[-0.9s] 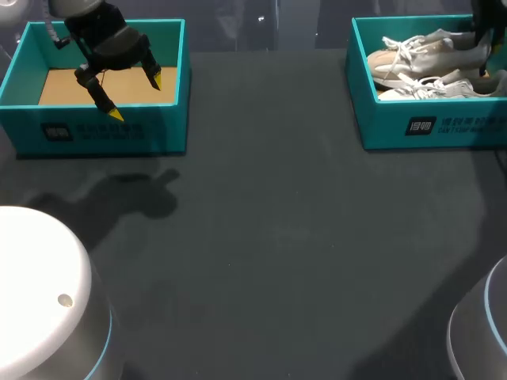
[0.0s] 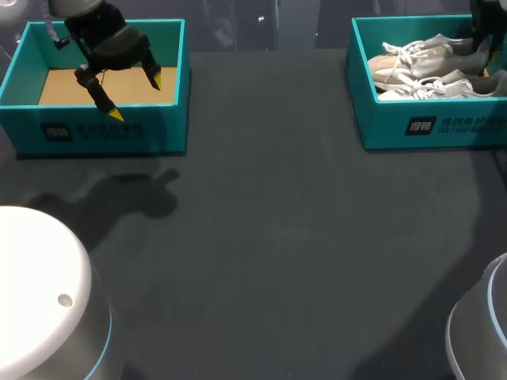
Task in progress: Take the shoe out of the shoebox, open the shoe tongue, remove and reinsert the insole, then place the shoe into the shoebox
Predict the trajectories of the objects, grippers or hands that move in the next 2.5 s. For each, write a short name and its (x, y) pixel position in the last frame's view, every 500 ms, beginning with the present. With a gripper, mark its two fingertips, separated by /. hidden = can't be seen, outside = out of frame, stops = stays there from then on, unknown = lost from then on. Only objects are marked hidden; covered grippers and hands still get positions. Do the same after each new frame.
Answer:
robot's left gripper: (155, 91)/(122, 119) (155, 91)/(122, 119) (155, 91)/(122, 119) (156, 88)/(125, 116) (129, 57)/(114, 90) (105, 48)/(112, 80)
robot's right gripper: (480, 61)/(489, 59) (476, 60)/(494, 58) (463, 46)/(500, 43) (450, 27)/(488, 24) (442, 25)/(482, 20) (442, 26)/(482, 21)

